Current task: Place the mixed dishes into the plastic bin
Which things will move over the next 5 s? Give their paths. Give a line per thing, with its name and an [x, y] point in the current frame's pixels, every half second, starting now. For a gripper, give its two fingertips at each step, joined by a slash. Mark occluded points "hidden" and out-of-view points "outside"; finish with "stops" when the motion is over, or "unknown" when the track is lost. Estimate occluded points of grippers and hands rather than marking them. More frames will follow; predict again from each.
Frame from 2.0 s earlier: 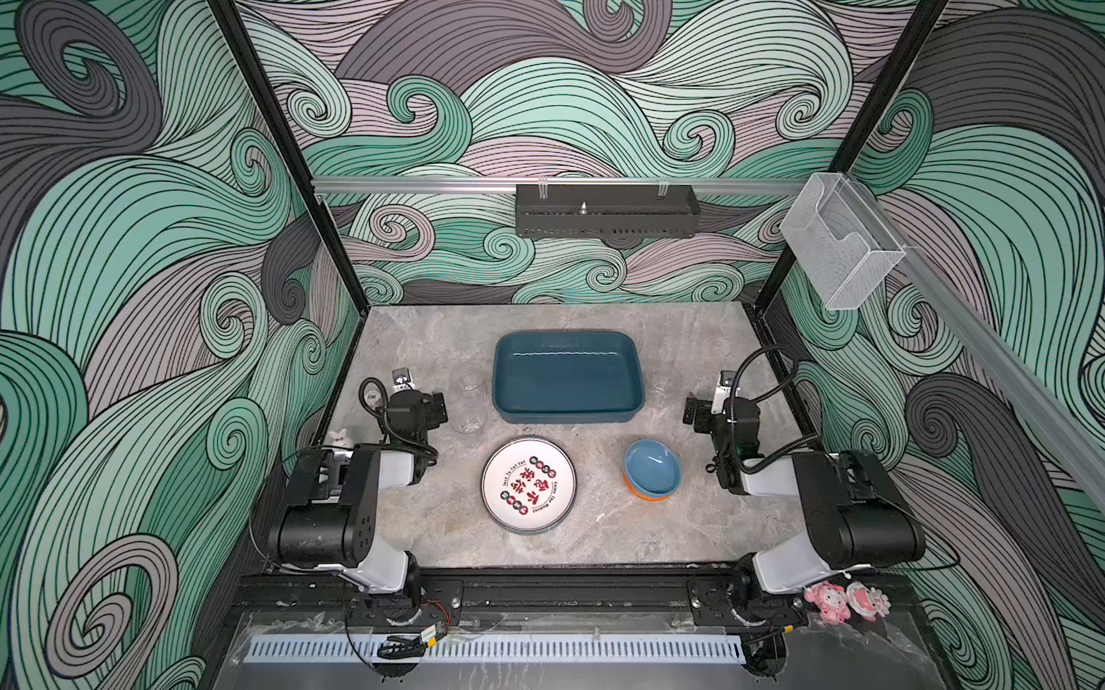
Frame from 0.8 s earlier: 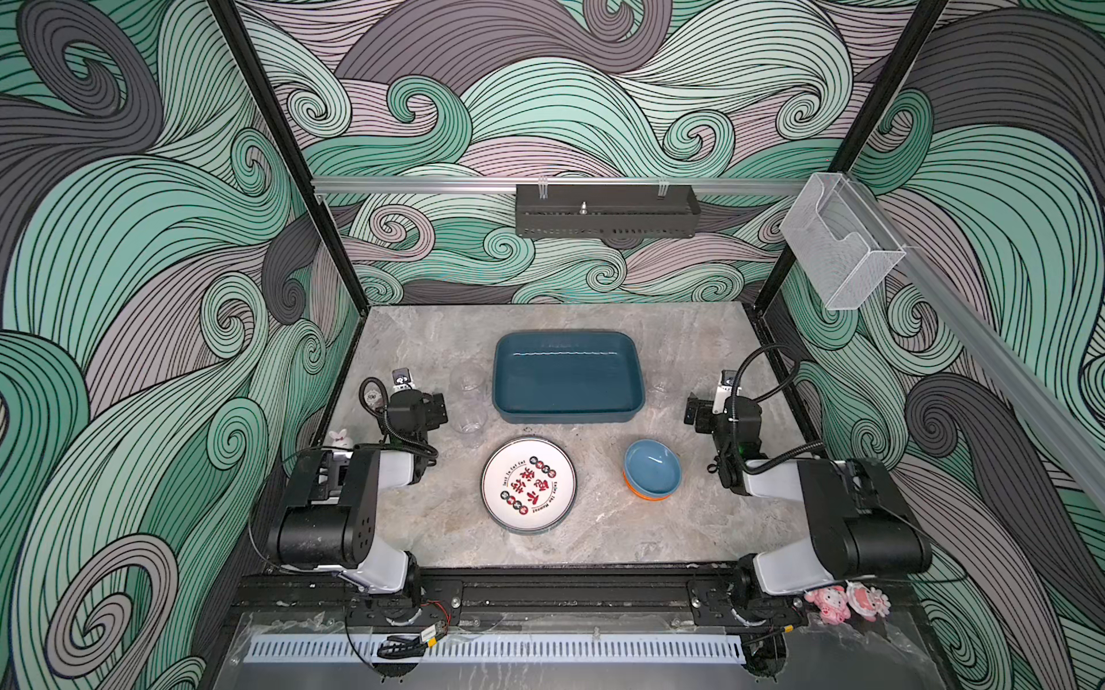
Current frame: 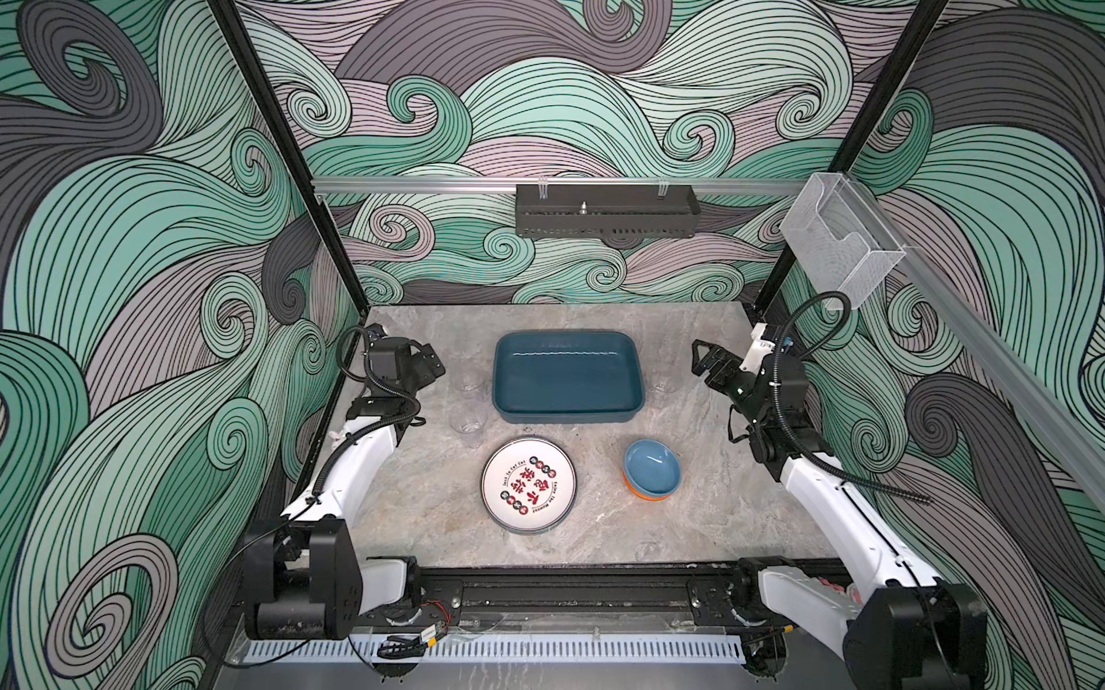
robot's left gripper: [390, 370]/[429, 351] [437, 420]/[459, 404] [461, 490]/[479, 470] [479, 497]/[498, 477] [486, 500]/[503, 483] [486, 499]/[502, 484] [485, 500]/[499, 486] stops
robot's right gripper: [695, 343]/[726, 359] [626, 374]/[640, 380] [579, 434]/[596, 433] [565, 458]/[585, 453] [556, 466]/[574, 461] [552, 469]/[571, 463] [552, 469]/[570, 464] [552, 470]/[571, 463] [552, 471]/[570, 464] [553, 472]/[568, 466] [556, 475]/[564, 471]

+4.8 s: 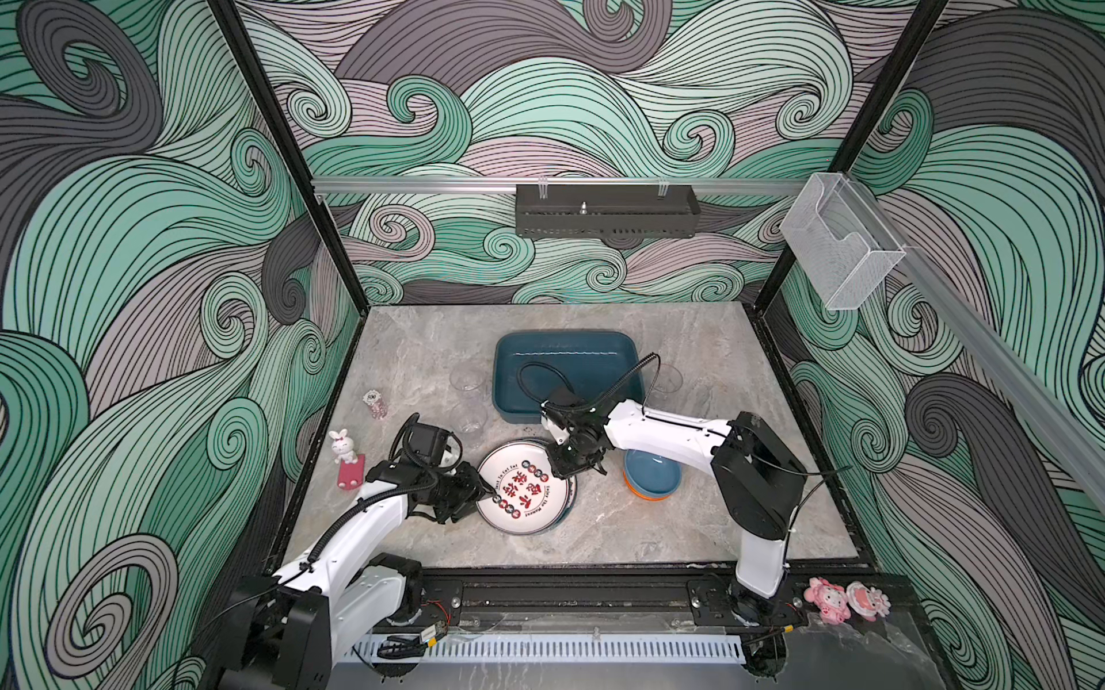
white plate with red characters: [521, 486] [520, 488] [521, 486] [525, 469] [532, 433] [538, 409] [543, 398] [561, 383] [558, 367] [547, 362] [539, 374]
robot's left gripper: [483, 502]/[495, 490] [482, 504]/[488, 498] [485, 497]/[486, 497] [487, 482]/[488, 481] [494, 451]/[495, 450] [502, 428]/[503, 428] [507, 416]/[509, 413] [500, 416]/[512, 403] [486, 433]/[501, 418] [484, 443]/[499, 428] [483, 449]/[498, 433]
robot's right gripper: [554, 474]/[565, 470] [556, 477]/[564, 474] [555, 477]/[565, 473] [559, 443]/[575, 438] [578, 420]/[596, 423] [571, 404]/[579, 409] [575, 397]/[576, 398] [590, 387]/[591, 388] [586, 370]/[587, 371] [573, 364]/[574, 365] [564, 374]/[565, 375]

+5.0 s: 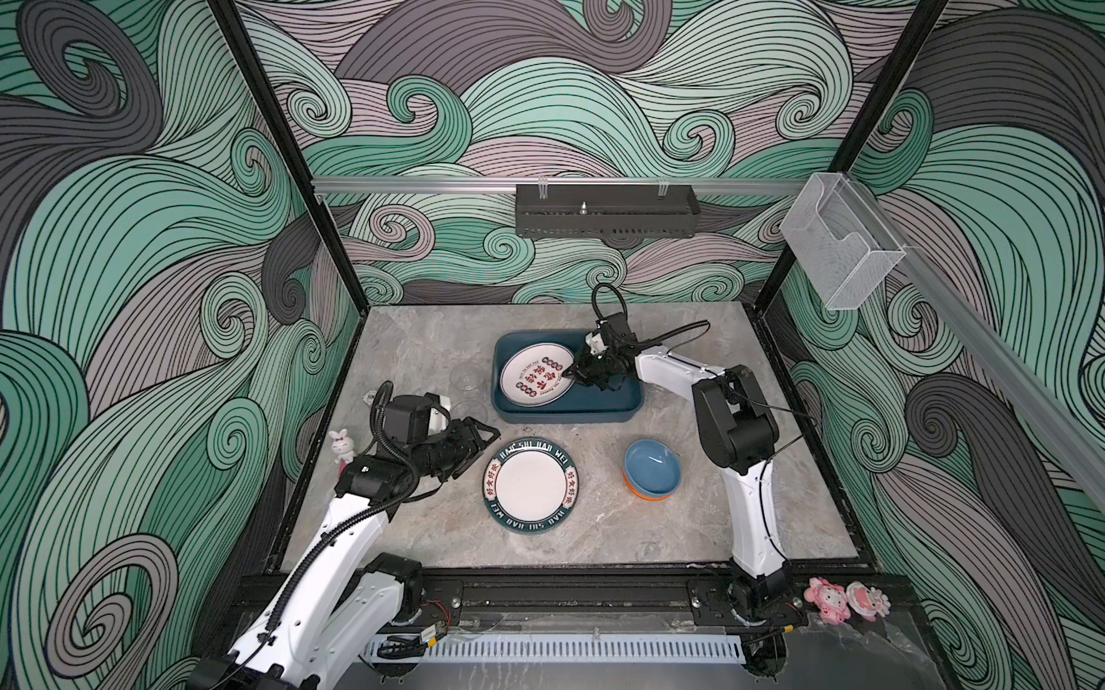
robot's left gripper: [483, 449]/[498, 433] [483, 450]/[498, 434] [482, 457]/[497, 441] [474, 475]/[491, 459] [472, 491]/[491, 474] [477, 497]/[496, 481] stops
robot's right gripper: [564, 374]/[565, 375] [562, 376]/[566, 379] [574, 385]/[584, 391] [584, 365]/[595, 369] [579, 416]/[592, 417] [573, 445]/[587, 443] [565, 460]/[582, 456] [564, 468]/[578, 464] [564, 467]/[574, 465] [564, 470]/[568, 469] [562, 469]/[564, 468]

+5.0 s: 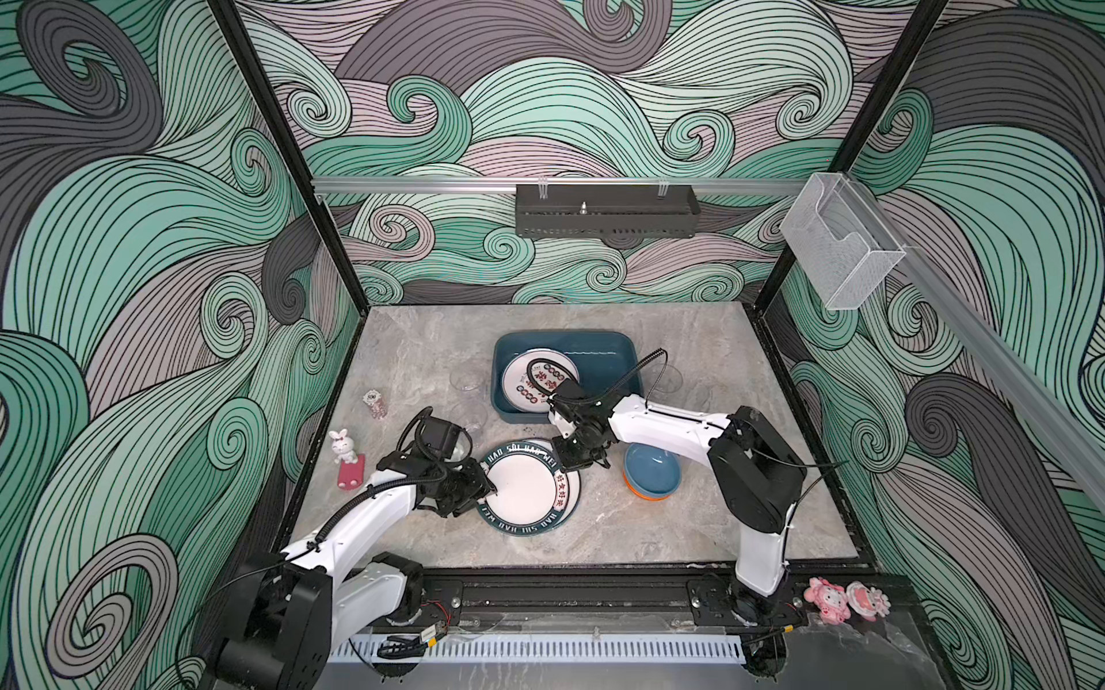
plate with lettered green rim: [523, 486] [521, 486] [524, 485] [523, 476] [524, 460] [532, 435] [542, 419] [544, 412] [550, 399] [556, 386] [552, 379]
robot's left gripper: [482, 498]/[496, 487] [485, 496]/[490, 492] [490, 490]/[491, 489] [487, 489]/[488, 489] [490, 465]/[491, 464] [498, 441]/[499, 440] [508, 431]/[508, 430] [509, 428]/[513, 424] [499, 429]/[509, 419] [484, 454]/[496, 444] [480, 467]/[493, 456]
robot's right gripper: [562, 469]/[564, 468] [561, 470]/[562, 470] [561, 471]/[565, 469] [562, 452]/[573, 450] [579, 434]/[594, 435] [575, 422]/[588, 428] [567, 408]/[575, 414] [571, 404]/[572, 405] [583, 399]/[584, 400] [583, 380]/[584, 381] [577, 373]/[578, 374]

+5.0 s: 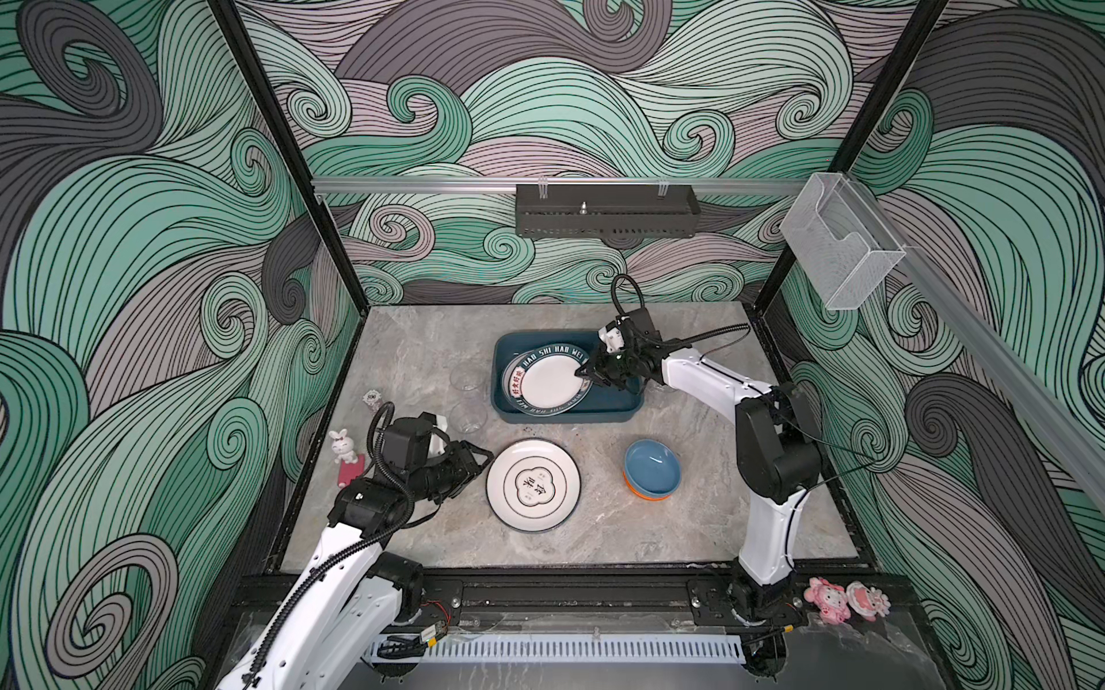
robot's left gripper: [480, 467]/[493, 456] [480, 470]/[492, 459] [480, 474]/[492, 462] [480, 473]/[493, 462] [480, 474]/[493, 462] [480, 476]/[493, 464] [480, 476]/[492, 464] [476, 483]/[493, 468] [476, 497]/[494, 482] [485, 493]/[501, 480] [491, 493]/[503, 483]
robot's right gripper: [577, 373]/[578, 374] [573, 371]/[574, 372] [570, 369]/[571, 370] [569, 372]/[571, 373] [572, 376]/[578, 379] [575, 377]/[583, 380] [580, 369]/[591, 373] [588, 375]/[603, 379] [579, 422]/[597, 421] [574, 445]/[591, 442] [568, 461]/[586, 457]

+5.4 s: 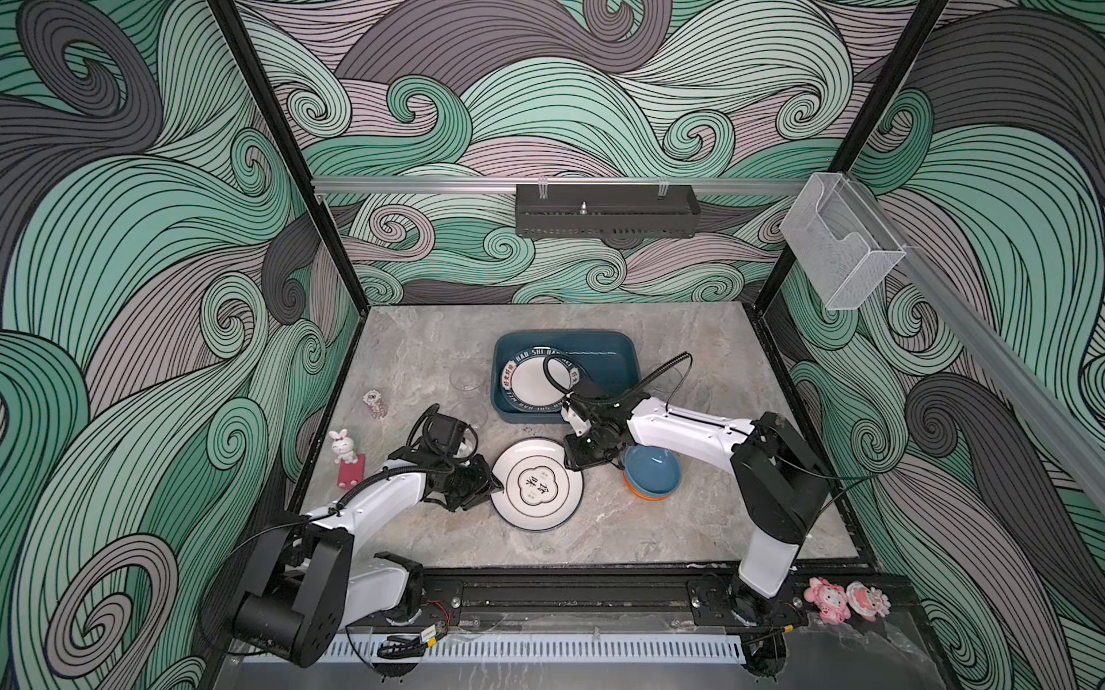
white plate with dark flower outline: [537, 483] [537, 483] [532, 486] [528, 487] [527, 487] [527, 486] [525, 480] [527, 459] [534, 436] [544, 424] [546, 417]
robot's left gripper: [492, 492]/[503, 484] [492, 493]/[502, 486] [492, 495]/[501, 488] [489, 498]/[501, 489] [489, 498]/[494, 494] [494, 492]/[494, 491] [490, 489]/[491, 489] [493, 468]/[494, 467] [502, 449]/[502, 448] [510, 440]/[510, 439] [511, 435]/[514, 431]
robot's right gripper: [566, 466]/[581, 462] [566, 468]/[578, 464] [569, 470]/[574, 468] [568, 470]/[570, 469] [565, 472]/[567, 471] [565, 473]/[568, 472] [565, 451]/[576, 448] [581, 432]/[598, 432] [577, 427]/[591, 431] [568, 415]/[575, 419] [573, 409]/[574, 410]

